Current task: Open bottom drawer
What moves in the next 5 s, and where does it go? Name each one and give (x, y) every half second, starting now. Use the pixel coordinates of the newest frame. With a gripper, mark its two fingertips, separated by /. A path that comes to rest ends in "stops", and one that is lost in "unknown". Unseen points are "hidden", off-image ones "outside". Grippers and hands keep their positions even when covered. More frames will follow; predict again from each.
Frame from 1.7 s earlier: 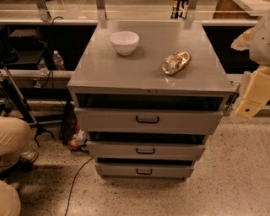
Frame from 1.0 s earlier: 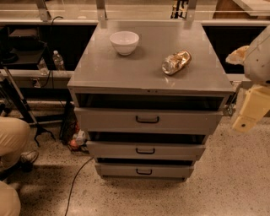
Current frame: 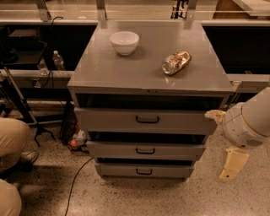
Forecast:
robot gripper: (205, 115)/(221, 179) (204, 116)/(222, 180) (202, 118)/(222, 180) (193, 129)/(212, 185) (186, 138)/(203, 190) (181, 147)/(196, 197) (179, 151)/(193, 200) (178, 155)/(192, 202) (178, 162)/(191, 207) (178, 167)/(189, 211) (176, 169)/(189, 211)

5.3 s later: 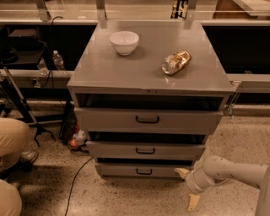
robot gripper: (175, 170)/(189, 210) (175, 170)/(189, 209) (174, 170)/(188, 208) (173, 169)/(186, 206) (172, 168)/(184, 204) (170, 166)/(181, 201) (168, 163)/(178, 197) (168, 161)/(175, 193) (169, 162)/(173, 187) (170, 164)/(171, 180) (171, 165)/(171, 176)

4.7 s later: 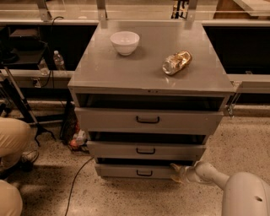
robot gripper: (170, 165)/(171, 177) (171, 165)/(171, 176) (171, 166)/(172, 175) (171, 166)/(172, 175) (171, 165)/(174, 180) (172, 164)/(177, 188) (173, 162)/(180, 195) (173, 162)/(179, 195) (171, 166)/(175, 193) (172, 171)/(173, 187) (173, 175)/(174, 184)

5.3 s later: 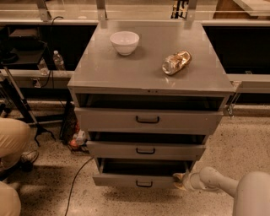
robot gripper: (173, 175)/(174, 184) (173, 175)/(174, 184) (173, 175)/(174, 184) (173, 175)/(175, 185) (173, 175)/(175, 190) (174, 173)/(177, 195) (175, 167)/(182, 203) (173, 169)/(180, 202) (174, 173)/(179, 197) (176, 177)/(178, 192) (177, 183)/(178, 195)

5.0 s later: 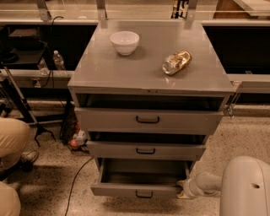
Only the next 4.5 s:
grey drawer with black handle: (144, 179) (144, 180) (144, 180) (144, 183) (144, 185) (144, 187) stops
robot gripper: (177, 183)/(178, 195) (179, 185)/(179, 196) (179, 186)/(180, 197) (181, 191)/(182, 204) (182, 196)/(183, 208) (183, 200)/(184, 212) (183, 202)/(184, 214) (183, 202)/(184, 214) (183, 202)/(186, 214) (190, 192)/(194, 214)

